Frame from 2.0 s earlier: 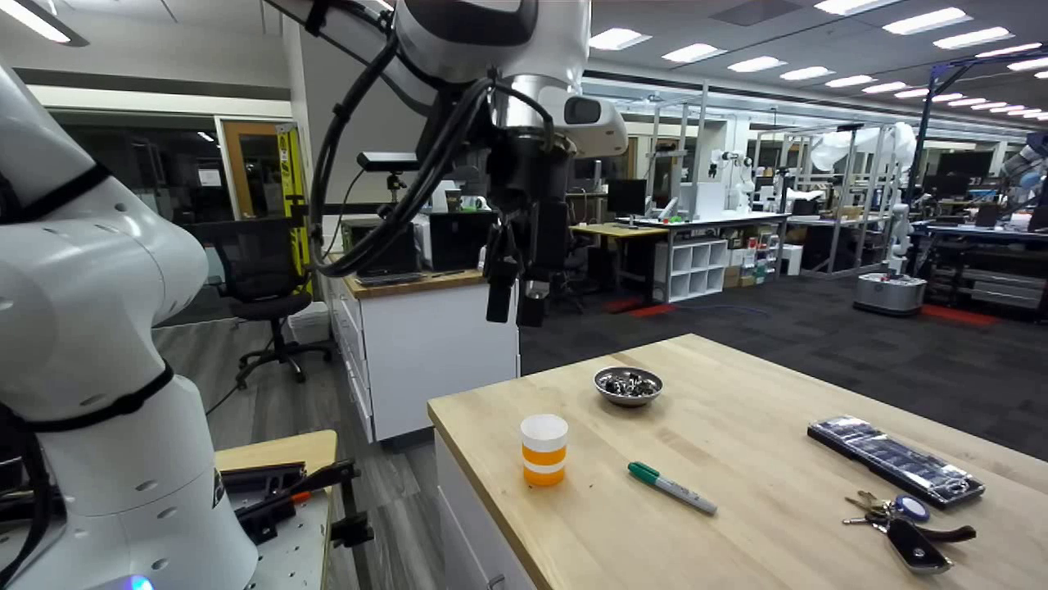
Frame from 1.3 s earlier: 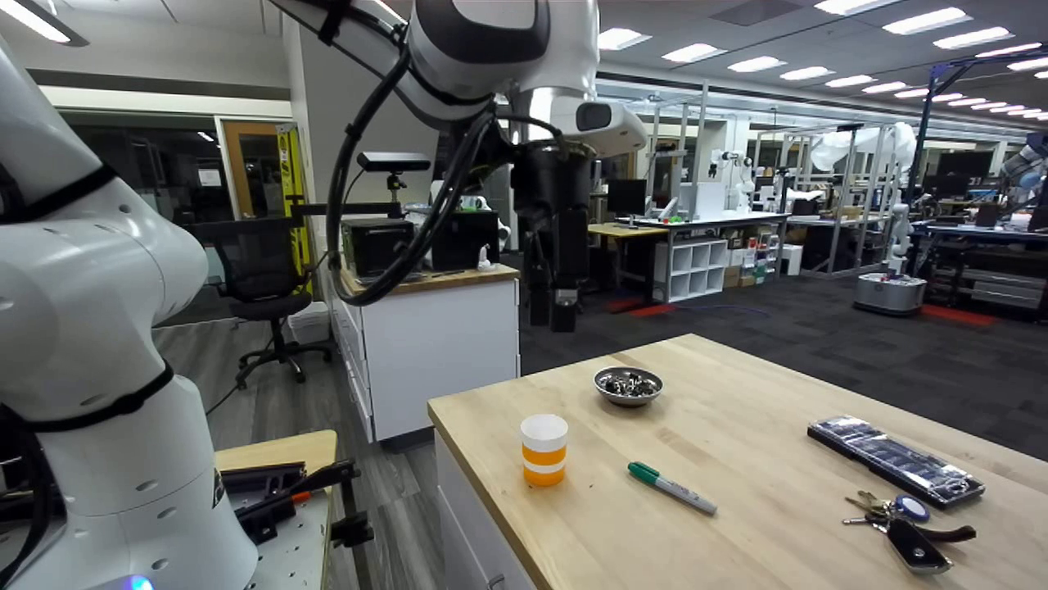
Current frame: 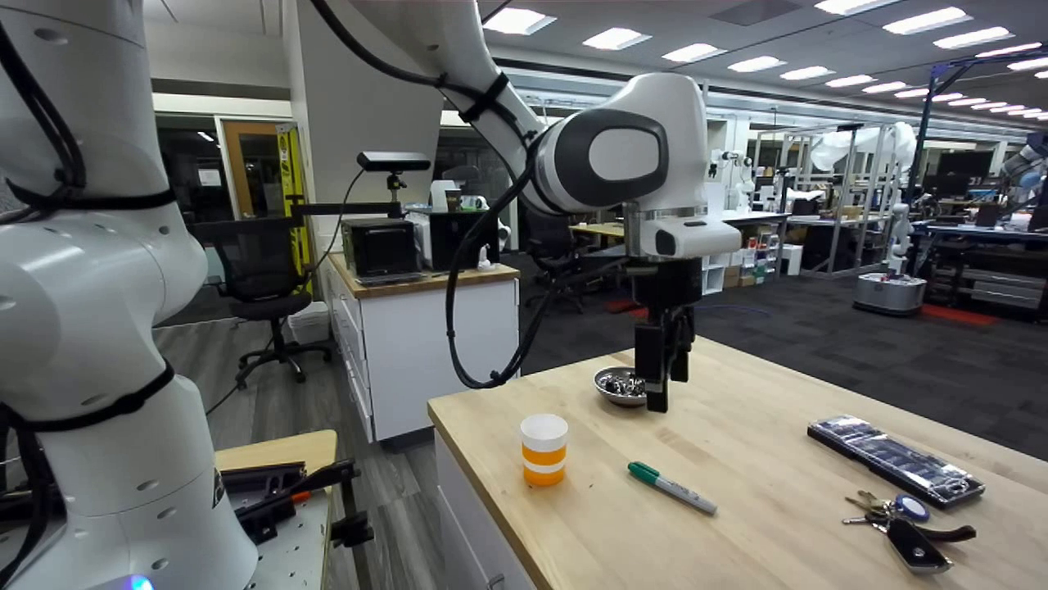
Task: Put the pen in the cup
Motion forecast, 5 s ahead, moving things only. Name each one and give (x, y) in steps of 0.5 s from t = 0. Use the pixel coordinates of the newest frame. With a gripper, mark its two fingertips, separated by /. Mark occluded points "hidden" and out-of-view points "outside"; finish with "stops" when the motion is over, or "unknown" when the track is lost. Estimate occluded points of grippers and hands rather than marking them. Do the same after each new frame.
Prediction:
gray marker pen with green cap: (673, 488) (673, 488) (673, 488) (673, 488) (673, 488) (673, 488) (673, 488) (673, 486) (678, 454) (683, 421) (684, 390)
gripper: (660, 410)/(679, 382) (674, 431)/(697, 401) (680, 452)/(701, 422) (681, 475)/(701, 445) (681, 493)/(701, 462) (676, 505)/(699, 474) (680, 510)/(697, 488) (692, 507)/(698, 498) (707, 488)/(713, 479) (733, 436)/(737, 428) (711, 398)/(713, 391)

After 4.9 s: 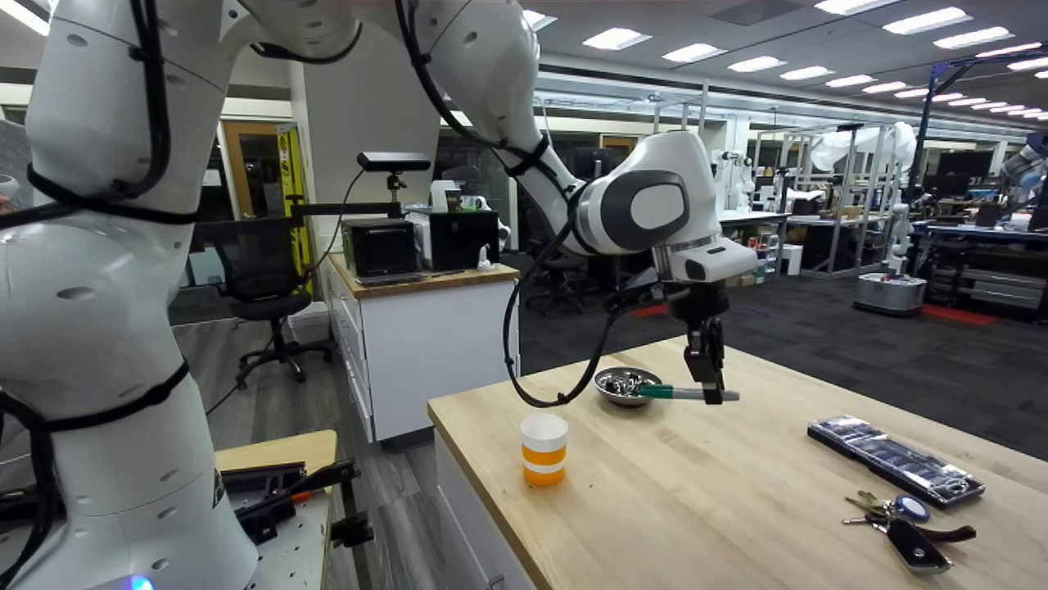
gray marker pen with green cap: (688, 393) (655, 382) (623, 376) (603, 373) (608, 375) (608, 371) (595, 379) (587, 387) (583, 394) stops
gripper: (715, 402)/(717, 395) (678, 379)/(680, 373) (631, 372)/(634, 367) (627, 380)/(630, 374) (633, 378)/(636, 372) (631, 370)/(634, 366) (618, 376)/(621, 371) (604, 385)/(607, 381) (603, 390)/(606, 385) stops

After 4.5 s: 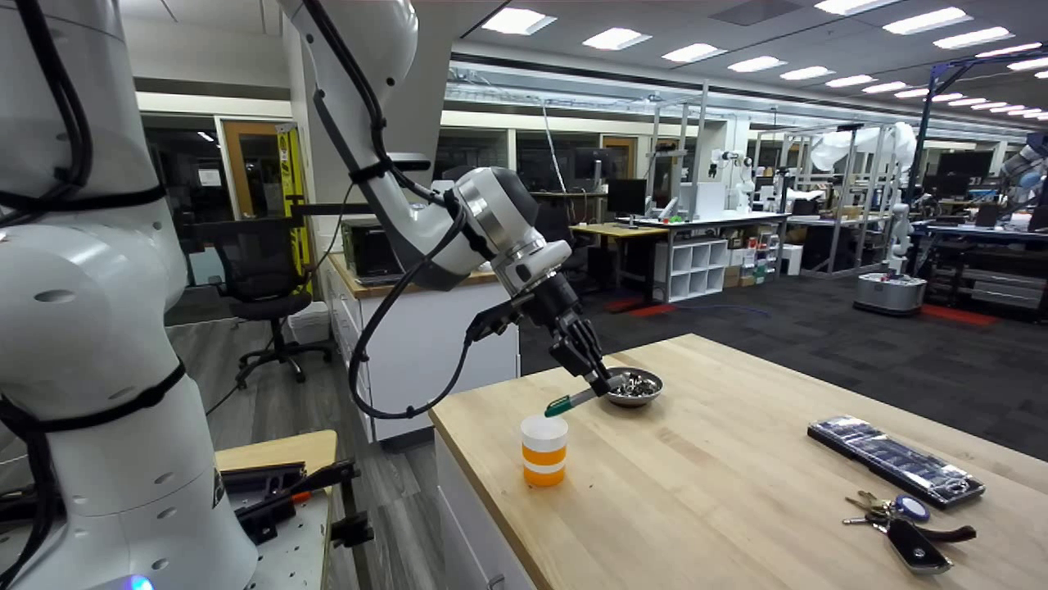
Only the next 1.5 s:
gray marker pen with green cap: (586, 395) (585, 400) (575, 415) (558, 428)
gripper: (604, 391)/(607, 385) (603, 395)/(605, 389) (598, 410)/(600, 403) (589, 408)/(595, 390)

